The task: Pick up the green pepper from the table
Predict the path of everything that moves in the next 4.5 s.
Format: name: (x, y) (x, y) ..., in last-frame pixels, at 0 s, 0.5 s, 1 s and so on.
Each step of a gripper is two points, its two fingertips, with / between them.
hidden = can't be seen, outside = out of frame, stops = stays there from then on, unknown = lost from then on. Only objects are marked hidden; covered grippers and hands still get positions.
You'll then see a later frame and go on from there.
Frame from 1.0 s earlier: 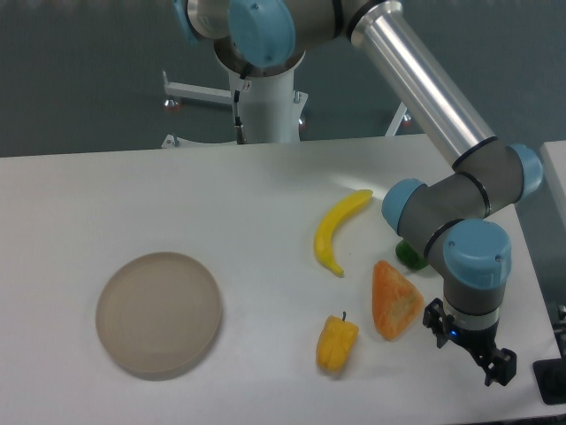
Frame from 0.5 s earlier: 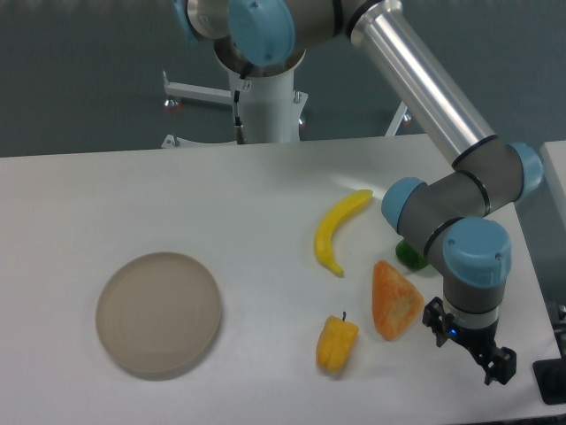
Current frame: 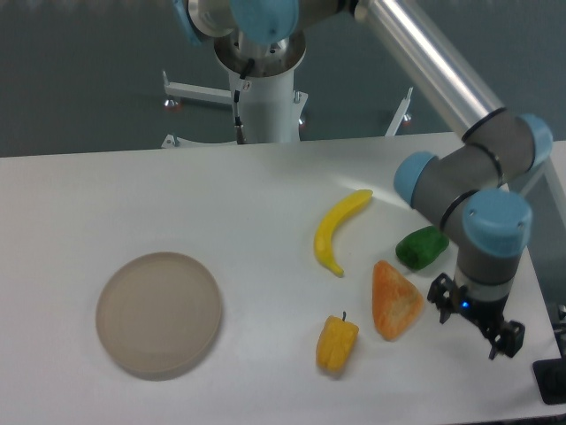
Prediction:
green bell pepper: (422, 247) (422, 247) (422, 247) (422, 247) (422, 247) (422, 247) (426, 247) (437, 246) (436, 252) (423, 268)
gripper: (492, 356)/(446, 323) (507, 299)/(461, 270) (515, 255)/(471, 228) (486, 247)/(446, 220) (464, 246)/(428, 217) (452, 251)/(417, 221) (439, 253)/(423, 239) (448, 250)/(434, 239) (456, 253)/(441, 240) (445, 270)/(430, 257)

